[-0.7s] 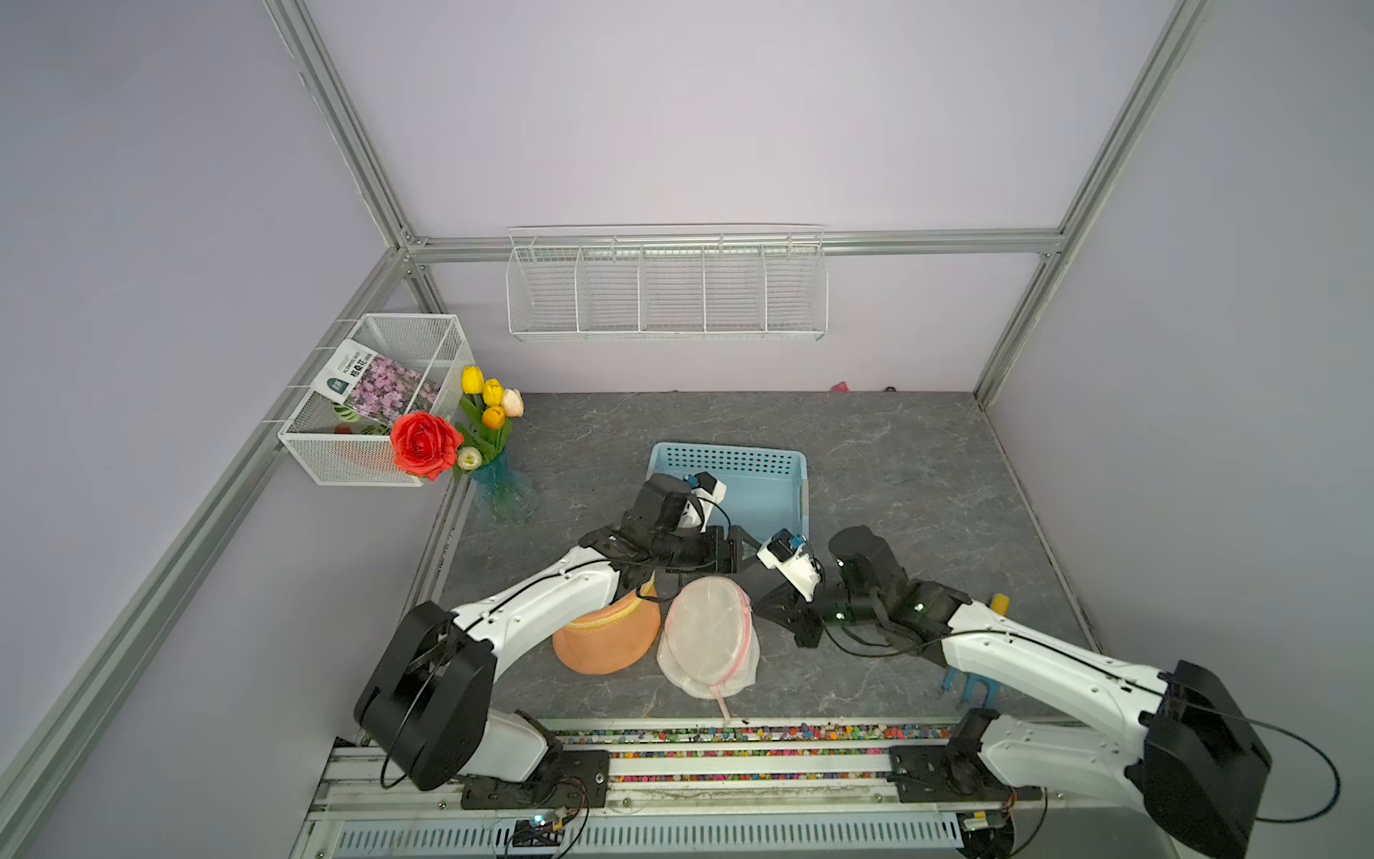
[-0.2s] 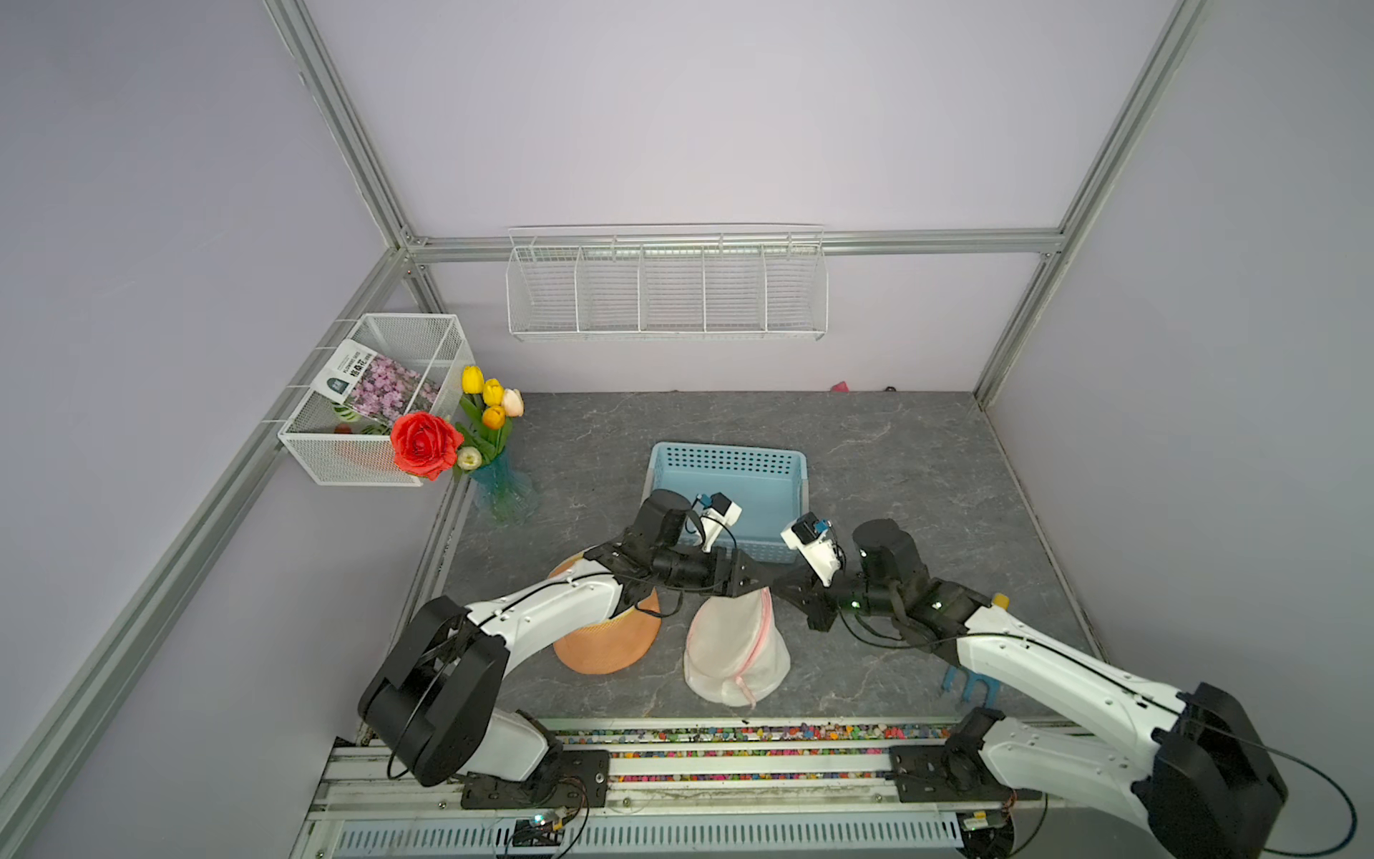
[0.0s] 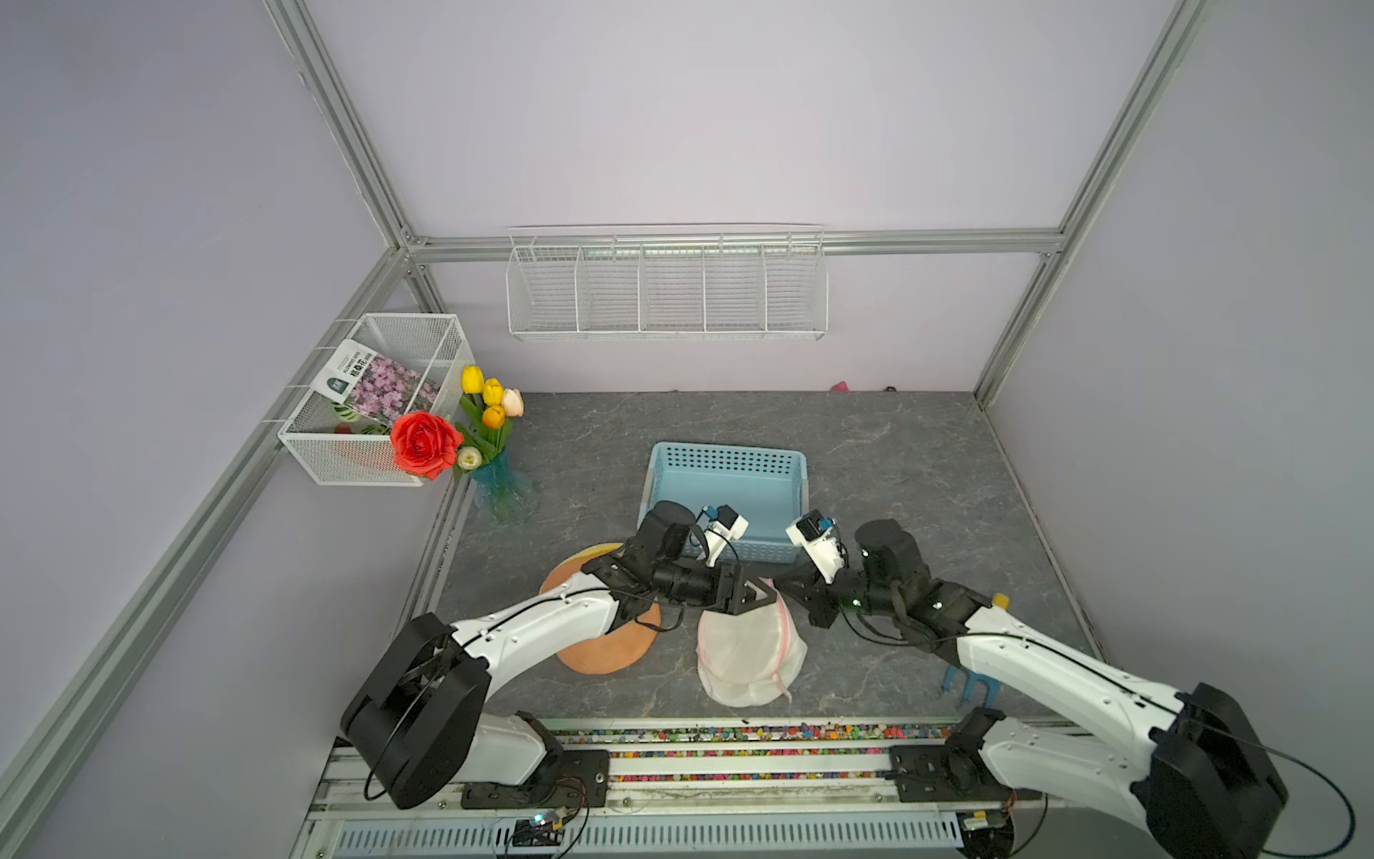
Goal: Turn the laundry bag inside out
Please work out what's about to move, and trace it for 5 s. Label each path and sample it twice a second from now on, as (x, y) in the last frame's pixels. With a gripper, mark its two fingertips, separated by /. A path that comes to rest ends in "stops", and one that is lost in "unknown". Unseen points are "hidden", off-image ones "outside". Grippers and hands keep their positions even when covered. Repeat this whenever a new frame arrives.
white mesh laundry bag with pink trim: (749, 644) (749, 643) (749, 642) (747, 644) (743, 647) (738, 651) (722, 652) (712, 640) (709, 612) (700, 594) (701, 596)
robot's left gripper: (755, 598)/(775, 600) (723, 573)/(758, 576) (709, 559)/(744, 547) (714, 596)/(741, 570) (707, 620)/(733, 588) (713, 624)/(733, 596) (724, 612)/(731, 602) (728, 599)/(730, 596) (705, 572)/(705, 569) (691, 548)/(690, 545) (700, 550)/(699, 547)
robot's right gripper: (775, 583)/(775, 582) (776, 585)/(777, 585) (770, 588)/(771, 587) (764, 595)/(765, 594) (750, 599)/(750, 599) (739, 605)/(740, 604) (736, 605)/(736, 603) (745, 620)/(745, 619) (744, 638)/(745, 637) (722, 653)/(723, 652) (717, 654)/(718, 653)

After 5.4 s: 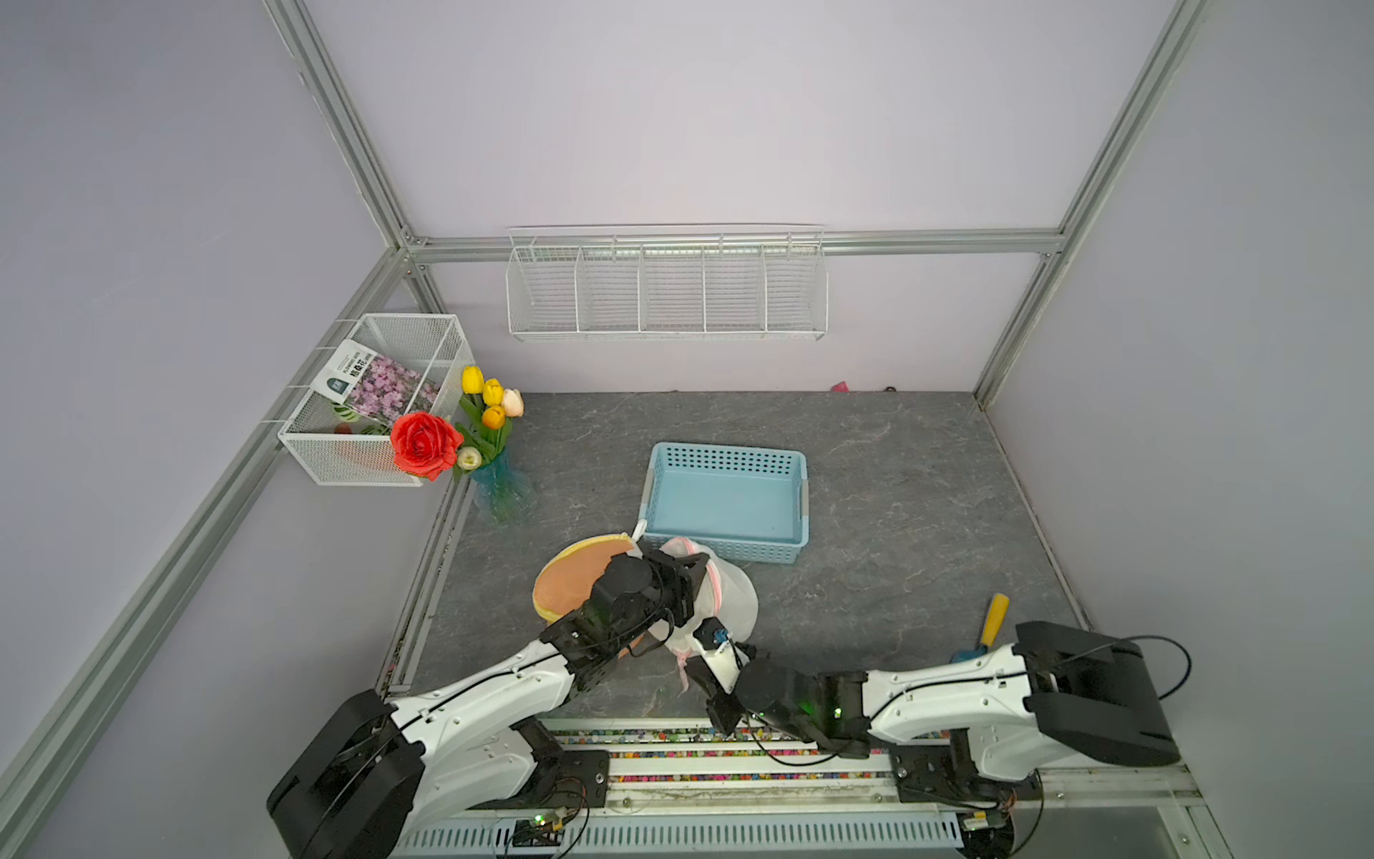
white mesh laundry bag with pink trim: (704, 599) (739, 595) (744, 612) stops
robot's left gripper: (706, 560)/(705, 557) (746, 558)/(747, 555) (724, 551)/(762, 524) (543, 513)/(602, 496) (502, 528)/(558, 509) (521, 523)/(574, 514) stops
robot's right gripper: (686, 672)/(687, 671) (789, 624)/(810, 602) (814, 597)/(871, 572) (872, 522)/(935, 531) (866, 513)/(928, 521) (898, 503)/(957, 519) (903, 496)/(959, 504) (906, 511)/(960, 518) (905, 526)/(957, 534) (898, 507)/(952, 514) (900, 512)/(953, 519)

